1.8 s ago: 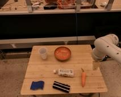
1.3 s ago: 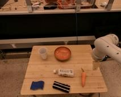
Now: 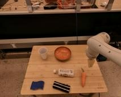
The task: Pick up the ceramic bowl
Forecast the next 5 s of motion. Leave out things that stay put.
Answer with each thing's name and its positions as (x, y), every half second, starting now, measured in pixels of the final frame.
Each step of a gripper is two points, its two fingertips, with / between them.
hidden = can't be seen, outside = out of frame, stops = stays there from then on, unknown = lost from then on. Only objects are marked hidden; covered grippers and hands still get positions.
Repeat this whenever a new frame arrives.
robot's right gripper: (89, 67)/(84, 54) (88, 66)/(82, 53) (85, 64)/(78, 52) (84, 64)/(77, 52) (82, 63)/(73, 52) (78, 61)/(70, 51) (76, 61)/(67, 51) (75, 61)/(66, 52) (74, 61)/(65, 52) (73, 60)/(65, 52) (73, 60)/(64, 53)

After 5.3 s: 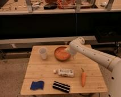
robot's right gripper: (73, 60)/(64, 53) (73, 60)/(64, 54) (73, 61)/(64, 54) (73, 61)/(64, 55) (73, 62)/(63, 55) (73, 62)/(63, 56) (73, 62)/(63, 56) (73, 62)/(63, 56) (73, 62)/(64, 57) (72, 62)/(64, 58) (69, 61)/(68, 60)

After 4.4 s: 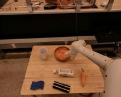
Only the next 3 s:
orange ceramic bowl: (63, 54) (62, 55) (62, 56) (62, 56) (62, 56) (62, 56) (63, 55)
robot's right gripper: (73, 62)/(64, 57) (70, 61)/(67, 59) (69, 60)/(69, 59) (70, 59)/(69, 59) (70, 58)/(69, 58) (70, 58)/(69, 57) (71, 57)/(70, 57)

